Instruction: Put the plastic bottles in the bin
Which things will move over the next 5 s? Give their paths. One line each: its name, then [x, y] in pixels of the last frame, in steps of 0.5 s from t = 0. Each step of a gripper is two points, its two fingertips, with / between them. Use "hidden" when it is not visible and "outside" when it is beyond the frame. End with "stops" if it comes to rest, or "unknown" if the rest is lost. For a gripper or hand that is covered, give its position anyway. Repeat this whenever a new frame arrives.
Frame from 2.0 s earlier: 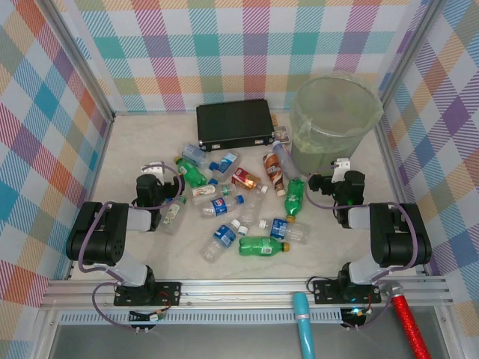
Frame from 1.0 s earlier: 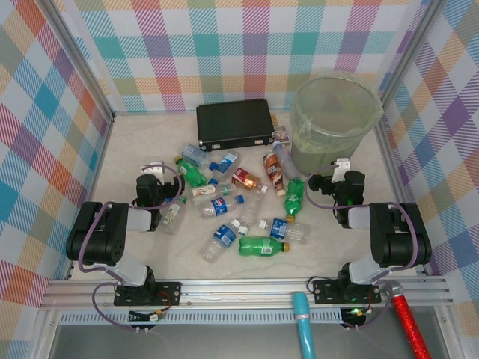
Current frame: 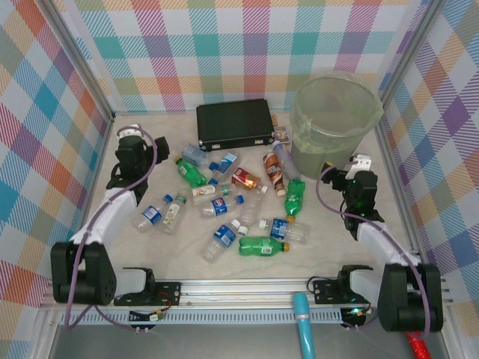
green bottle with yellow cap: [263, 246] [263, 246] [263, 246] [263, 246] [263, 246] hidden [264, 253] [264, 252] hidden [278, 171] [311, 127]
robot's left gripper: [131, 149]/[158, 141] [124, 168]/[147, 151] [171, 179]/[196, 171] [171, 180]/[197, 174] [161, 184]/[187, 177] [151, 189]/[177, 182] [150, 190]/[176, 184] [151, 190]/[177, 184] [152, 191]/[178, 185] [159, 190]/[184, 185] [185, 191]/[209, 190]
robot's right gripper: [330, 163]/[356, 168] [334, 171]/[356, 183] [294, 188]/[316, 187] [256, 230]/[278, 210] [257, 258]/[266, 231] [254, 265]/[257, 241] [252, 261]/[254, 240] [251, 259]/[252, 242] [247, 236]/[251, 221] [262, 176]/[274, 164] [300, 113]/[318, 108]

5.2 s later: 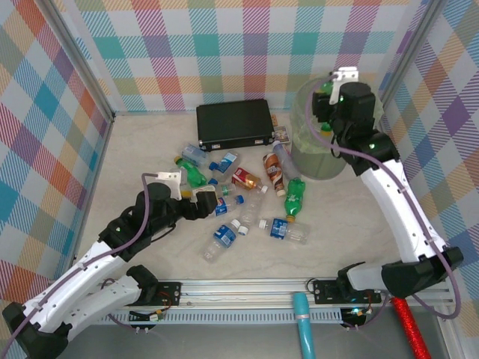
blue-label water bottle with white cap: [221, 241] [221, 241] [221, 241] [221, 241] [221, 241] [221, 241] [221, 241] [219, 230] [217, 217] [224, 205] [239, 200]
robot's left gripper: [191, 193]/[215, 194] [191, 191]/[216, 192] [189, 192]/[214, 193] [190, 197]/[216, 199] [194, 212]/[215, 215] [203, 234]/[223, 240] [206, 243]/[225, 252] [210, 241]/[225, 247] [205, 222]/[220, 228] [215, 209]/[230, 215] [232, 206]/[245, 213]
robot's right gripper: [322, 93]/[341, 92] [326, 87]/[345, 88] [316, 93]/[346, 96] [289, 126]/[318, 124] [272, 166]/[298, 160] [273, 170]/[299, 163] [274, 170]/[300, 164] [270, 179]/[293, 175] [260, 181]/[279, 179] [256, 182]/[264, 181] [244, 187]/[252, 186]

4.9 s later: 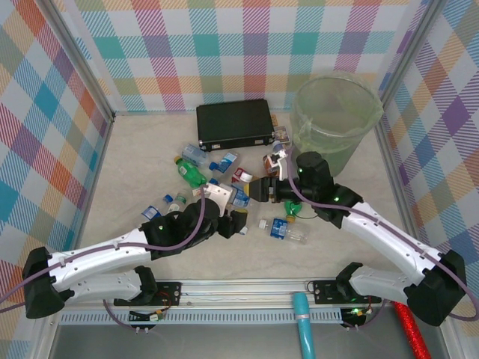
blue-label water bottle with white cap: [238, 200] [241, 200] [243, 182] [291, 128] [327, 88] [317, 111] hidden hidden hidden hidden hidden
robot's left gripper: [231, 205]/[245, 212] [234, 205]/[248, 213] [225, 194]/[251, 206] [192, 181]/[222, 187] [186, 185]/[216, 189] [169, 187]/[199, 189] [159, 187]/[190, 187] [162, 190]/[193, 187] [159, 208]/[188, 203] [159, 220]/[186, 215] [169, 223]/[191, 218]
robot's right gripper: [245, 188]/[253, 187] [243, 181]/[247, 180] [251, 161]/[257, 160] [297, 107]/[305, 106] [332, 75]/[342, 75] [315, 98]/[327, 99] [309, 99]/[332, 101] [290, 112]/[316, 112] [258, 148]/[281, 142] [245, 160]/[266, 152] [242, 163]/[263, 155]

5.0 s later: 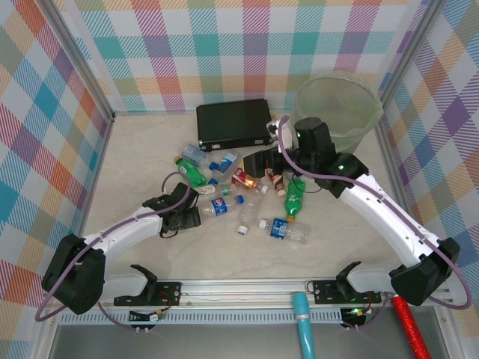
clear bottle with white label and green neck: hidden hidden [196, 188] [214, 192] [222, 194] [237, 177] [274, 132] hidden hidden hidden hidden
robot's left gripper: [168, 223]/[192, 218] [174, 222]/[189, 219] [182, 205]/[197, 204] [211, 203]/[226, 209] [215, 203]/[229, 210] [204, 196]/[231, 207] [182, 190]/[212, 195] [175, 192]/[205, 196] [151, 197]/[182, 195] [151, 197]/[183, 194] [157, 197]/[188, 193]
robot's right gripper: [243, 163]/[263, 155] [241, 164]/[262, 157] [234, 162]/[252, 157] [226, 166]/[237, 166] [223, 171]/[231, 172] [230, 166]/[237, 166] [288, 105]/[299, 104] [334, 79]/[347, 79] [313, 100]/[329, 101] [310, 95]/[340, 98] [281, 118]/[310, 115]

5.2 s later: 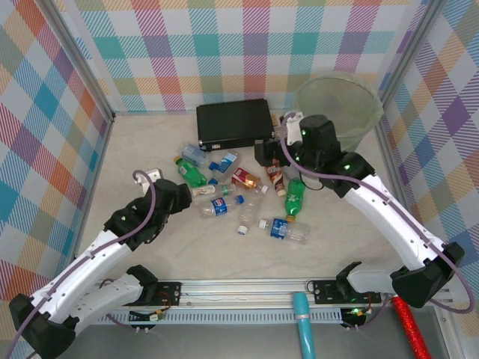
Pepsi bottle with blue cap: hidden [150, 214] [153, 214] [161, 214] [161, 213] [169, 196] [191, 193] [214, 194] [220, 193] [246, 166] [295, 119]
robot's left gripper: [152, 198]/[180, 189] [136, 208]/[159, 192] [135, 215]/[155, 196] [153, 219]/[172, 202] [158, 228]/[172, 217] [165, 214]/[179, 206] [191, 201]/[206, 201] [209, 202]/[224, 207] [206, 198]/[228, 205] [171, 189]/[202, 190] [142, 193]/[172, 188]
robot's right gripper: [259, 147]/[285, 139] [244, 167]/[268, 157] [246, 170]/[270, 160] [246, 171]/[270, 161] [246, 172]/[270, 162] [240, 173]/[262, 164] [230, 172]/[244, 168] [220, 173]/[230, 173] [222, 171]/[227, 171] [243, 152]/[250, 151] [305, 98]/[315, 98]

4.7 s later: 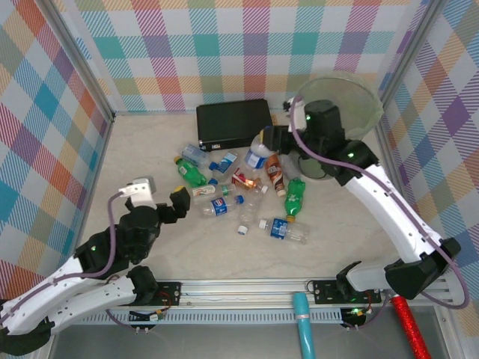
Pepsi bottle with blue cap: [258, 153] [320, 97] [320, 105] [325, 123] hidden hidden [326, 128] [326, 128] [326, 128] [326, 128] hidden
blue-label water bottle with white cap: [285, 230] [285, 230] [285, 230] [285, 230] [285, 230] [285, 230] [285, 230] [285, 234] [284, 235] [278, 213] [284, 167]
robot's left gripper: [152, 190]/[182, 187] [141, 194]/[172, 188] [140, 196]/[171, 191] [157, 195]/[188, 195] [171, 192]/[201, 194] [165, 190]/[196, 192] [156, 191]/[186, 191] [151, 193]/[181, 193] [150, 193]/[180, 193] [151, 193]/[181, 193] [175, 193]/[204, 196]
robot's right gripper: [264, 134]/[271, 133] [323, 83]/[333, 83] [321, 88]/[330, 87] [310, 91]/[334, 91] [282, 138]/[304, 133] [260, 210]/[278, 195] [264, 241]/[276, 221] [272, 244]/[282, 222] [275, 241]/[283, 225] [265, 218]/[276, 203] [274, 155]/[291, 145]

